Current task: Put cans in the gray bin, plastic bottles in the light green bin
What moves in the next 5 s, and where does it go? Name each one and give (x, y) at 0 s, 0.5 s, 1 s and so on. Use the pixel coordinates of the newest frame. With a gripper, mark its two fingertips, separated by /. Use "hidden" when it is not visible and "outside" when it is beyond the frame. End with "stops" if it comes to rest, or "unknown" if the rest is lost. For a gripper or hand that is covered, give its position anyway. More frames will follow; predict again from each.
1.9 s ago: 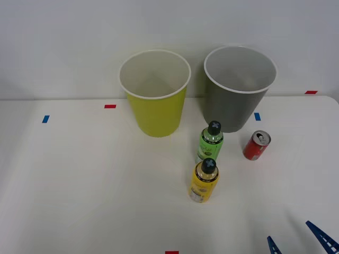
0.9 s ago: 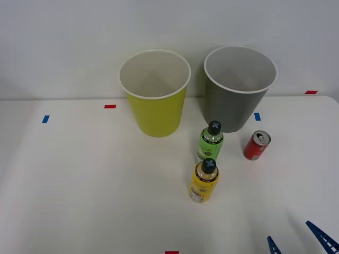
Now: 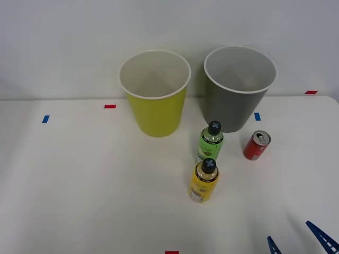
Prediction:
robot's right gripper: (272, 241)/(308, 227) (272, 241)/(308, 227) (272, 241)/(308, 227) (272, 239)/(307, 228) (261, 228)/(295, 216) (248, 212)/(280, 201) (244, 198)/(278, 189) (242, 174)/(276, 170) (239, 166)/(271, 166) (242, 149)/(274, 148) (243, 143)/(276, 143)

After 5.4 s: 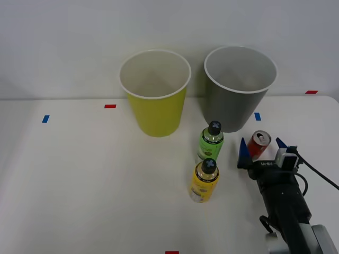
red soda can: (257, 146) (257, 146) (257, 146) (257, 146) (258, 146) (260, 142) (266, 122) (272, 101) (275, 78) (270, 51) (260, 44)
robot's right gripper: (244, 141)/(276, 141) (244, 140)/(276, 140) (243, 139)/(275, 139) (243, 139)/(271, 139) (256, 139)/(260, 139) (257, 139)/(260, 139) (263, 137)/(265, 136) (270, 102)/(272, 102) (284, 67)/(286, 68) (272, 37)/(274, 38) (261, 34)/(263, 35)

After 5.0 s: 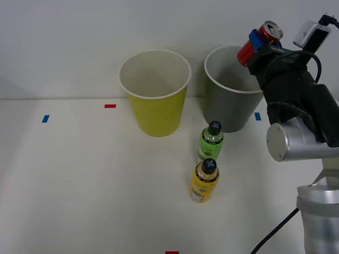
red soda can: (260, 44) (258, 43) (251, 64) (244, 86) hidden hidden hidden hidden hidden hidden hidden
robot's right gripper: (261, 34)/(263, 35) (257, 32)/(260, 33) (249, 34)/(262, 35) (235, 33)/(271, 37) (235, 33)/(271, 38) (235, 32)/(272, 37) (242, 35)/(279, 38) (267, 66)/(311, 65) (283, 126)/(333, 120) (292, 167)/outside (288, 185)/(334, 184)

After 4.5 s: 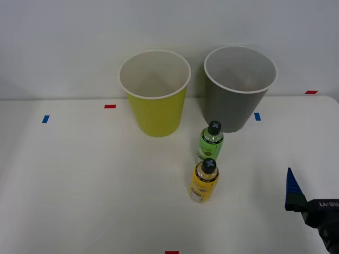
robot's right gripper: (292, 169)/outside (288, 186)/(334, 186) (276, 203)/(317, 204) (269, 208)/(306, 205) (261, 214)/(296, 212) (258, 223)/(291, 219) (255, 227)/(291, 214) (258, 227)/(293, 216) (263, 227)/(298, 217) (265, 225)/(298, 214) (262, 225)/(295, 214)

